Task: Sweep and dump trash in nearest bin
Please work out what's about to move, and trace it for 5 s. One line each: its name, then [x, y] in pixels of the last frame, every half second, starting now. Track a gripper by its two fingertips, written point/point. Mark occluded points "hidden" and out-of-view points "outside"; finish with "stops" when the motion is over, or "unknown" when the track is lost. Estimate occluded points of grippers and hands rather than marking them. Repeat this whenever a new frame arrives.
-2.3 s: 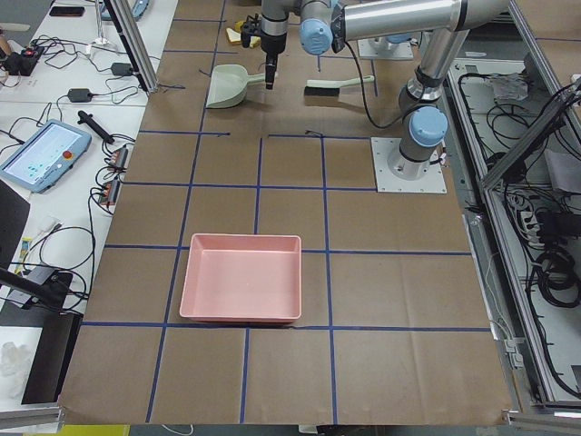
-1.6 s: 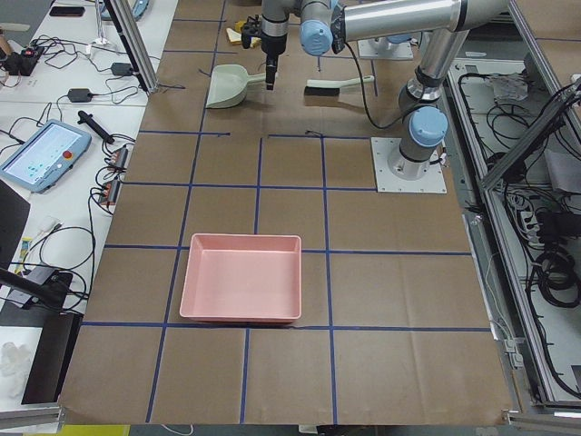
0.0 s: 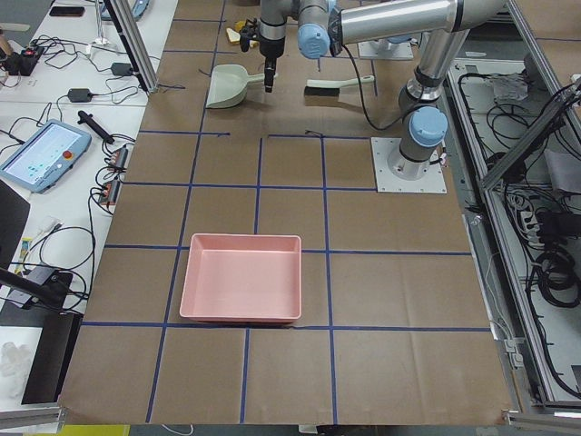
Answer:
robot's left gripper: [269, 92]/[271, 75] [274, 86]/[275, 69] [297, 73]/[298, 57] [319, 70]/[320, 56] [337, 78]/[338, 63] [346, 85]/[345, 70] [349, 87]/[349, 72] [351, 90]/[352, 76] [353, 91]/[353, 80] stops

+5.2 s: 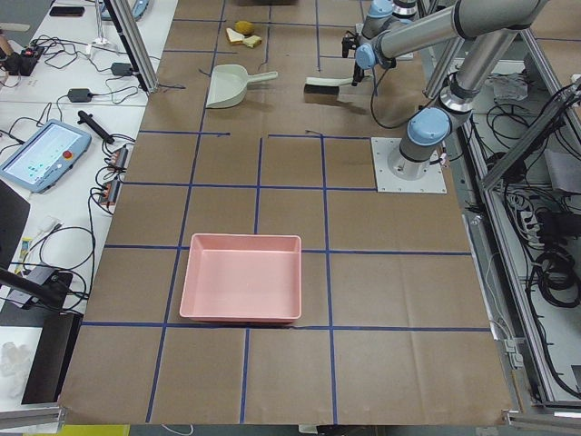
pale green hand brush with black bristles: [332, 84] [321, 84] [311, 84] [292, 89] [275, 95] [265, 101] [266, 105] stops
robot's left gripper: [354, 87]/[354, 82] [349, 83]/[349, 79] [335, 83]/[335, 79] [313, 90]/[314, 85] [298, 97]/[298, 92] stops
robot's right gripper: outside outside outside outside outside outside [269, 14]/[270, 1] [263, 37]/[264, 23] [262, 58]/[262, 44] [261, 69]/[262, 55] [257, 76]/[258, 61]

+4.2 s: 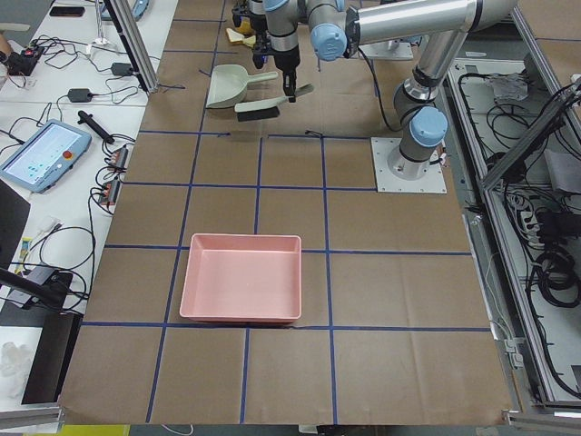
pale green dustpan: [232, 85] [232, 85] [232, 85] [232, 85] [232, 85] [232, 85] [232, 83] [231, 74] [228, 64] [226, 53] [227, 39]
robot's right gripper: [262, 64]/[263, 50] [258, 74]/[260, 59] [256, 78]/[258, 64] [256, 83]/[258, 68] [256, 86]/[259, 71] [256, 86]/[259, 73] [257, 85]/[258, 78] [257, 83]/[258, 78] [255, 71]/[256, 66] [252, 52]/[253, 47] [251, 34]/[252, 28]

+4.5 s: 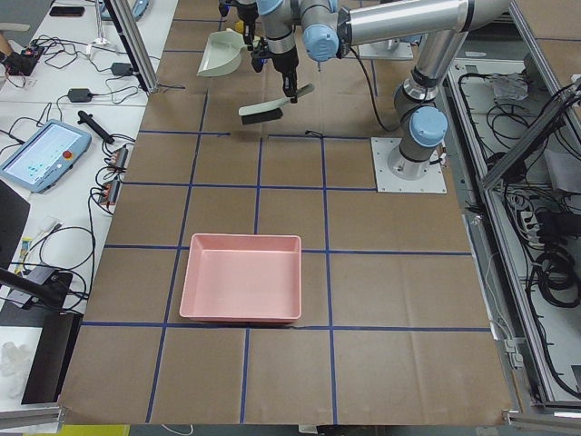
pale green hand brush with black bristles: [271, 108] [270, 98] [270, 89] [270, 79] [263, 66] [255, 52] [248, 44] [242, 40] [242, 38] [246, 38] [248, 40]
pale green dustpan: [226, 53] [227, 38] [227, 23] [228, 8] hidden hidden hidden [240, 1] [239, 2] [239, 4] [240, 7]
robot's left gripper: [295, 103]/[296, 98] [295, 103]/[295, 98] [295, 99]/[296, 94] [292, 78]/[293, 73] [285, 66]/[287, 61] [278, 53]/[279, 49] [269, 45]/[270, 41] stops
robot's right gripper: [252, 52]/[253, 46] [252, 32]/[252, 27] [254, 10]/[252, 5] outside outside outside outside outside outside outside outside

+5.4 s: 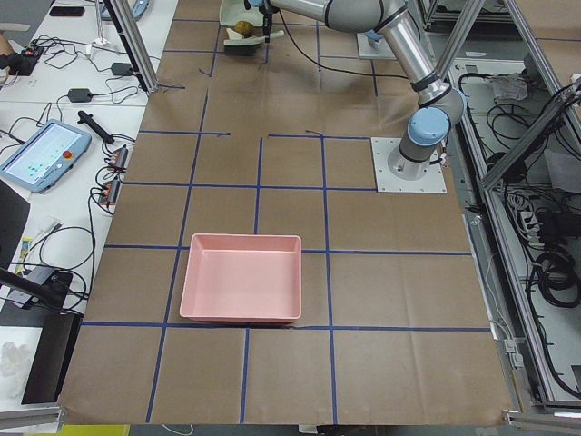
pale green hand brush with black bristles: [248, 44] [251, 38] [256, 30] [260, 21] [261, 14] [262, 6] [267, 14] [272, 22] [276, 26] [275, 15] [275, 15]
yellow-brown potato: [243, 27] [245, 25] [249, 19] [252, 14] [251, 12] [250, 10] [251, 9] [251, 9] [251, 10] [248, 7] [247, 6]
piece of bread: [234, 35] [235, 33] [238, 27] [241, 21] stops
yellow sponge piece: [252, 39] hidden hidden hidden hidden [258, 20] [258, 20] [258, 20] [257, 20] [254, 17] [253, 16]
robot's left gripper: [268, 44]/[268, 41] [272, 41]/[272, 38] [276, 32]/[277, 29] [282, 23]/[283, 19] [284, 15]/[285, 10] [284, 8]/[284, 3] [286, 12]/[286, 8] [296, 22]/[295, 18] [299, 23]/[298, 19] [297, 11]/[296, 7] [295, 10]/[294, 5]

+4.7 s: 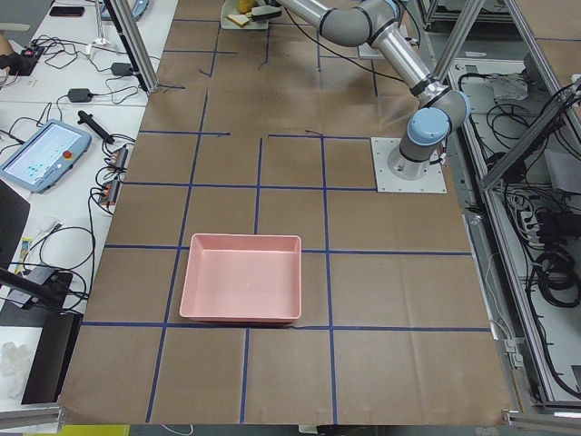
pale green hand brush with black bristles: [274, 11] [275, 16] [276, 22] [279, 28] [292, 40] [305, 52] [321, 67] [328, 74] [332, 79] [336, 84] [337, 86]
robot's left gripper: [295, 8]/[294, 3] [295, 14]/[294, 9] [299, 20]/[298, 17] [301, 28]/[301, 25] [312, 39]/[312, 36] [330, 53]/[330, 49] [346, 70]/[346, 66] [356, 81]/[356, 78] [361, 86]/[361, 82] stops

